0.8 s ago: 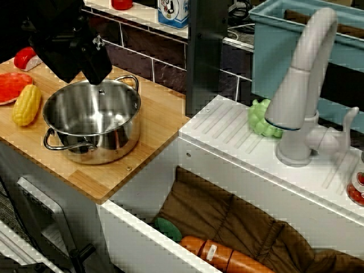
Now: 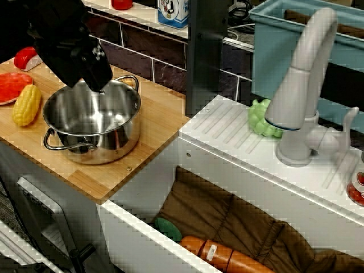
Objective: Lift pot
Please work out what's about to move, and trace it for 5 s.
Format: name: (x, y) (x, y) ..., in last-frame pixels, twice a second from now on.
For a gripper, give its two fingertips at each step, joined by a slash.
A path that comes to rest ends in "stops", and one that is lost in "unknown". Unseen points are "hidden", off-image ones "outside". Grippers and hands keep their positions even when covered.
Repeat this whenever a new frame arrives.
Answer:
stainless steel pot: (92, 120) (92, 120) (92, 120) (92, 120) (92, 120) (92, 120) (92, 120) (89, 120) (73, 125) (83, 126) (97, 77)
black robot gripper: (71, 86)/(98, 90) (75, 94)/(101, 99) (80, 104)/(104, 109) (84, 115)/(109, 122) (90, 127)/(115, 135) (91, 132)/(115, 142) (85, 145)/(109, 155) (93, 146)/(108, 155) (95, 146)/(105, 151) (103, 138)/(112, 143) (114, 72)/(123, 77)

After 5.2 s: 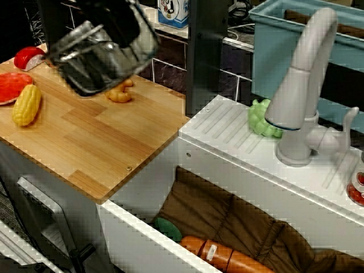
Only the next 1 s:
stainless steel pot: (102, 52) (73, 55) (59, 53)
black robot gripper: (118, 40)/(127, 45) (83, 41)/(92, 46) (67, 40)/(76, 45)

